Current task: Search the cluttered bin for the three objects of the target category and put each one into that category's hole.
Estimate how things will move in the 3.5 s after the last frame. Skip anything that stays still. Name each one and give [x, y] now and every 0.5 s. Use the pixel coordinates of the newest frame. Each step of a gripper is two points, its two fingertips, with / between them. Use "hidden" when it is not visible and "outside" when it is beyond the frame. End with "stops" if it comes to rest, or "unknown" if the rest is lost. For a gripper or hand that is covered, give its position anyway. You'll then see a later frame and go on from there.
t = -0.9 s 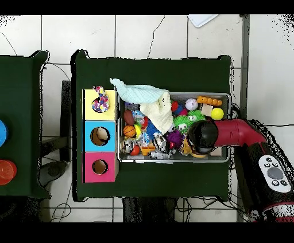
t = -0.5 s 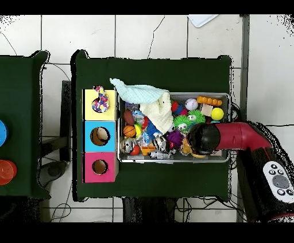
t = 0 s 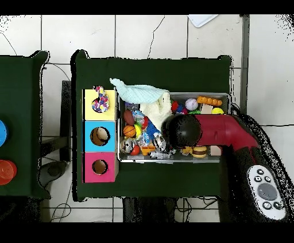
multicolored spotted cloth: [101, 100] [101, 100] [102, 100] [102, 99] [100, 97] [96, 93] hidden [100, 91]
gripper: [179, 126]/[179, 126] [128, 116]/[128, 116] [95, 122]/[95, 122] [97, 129]/[97, 129] [101, 123]/[101, 123] [98, 110]/[98, 110] [96, 101]/[96, 101] [104, 103]/[104, 103]

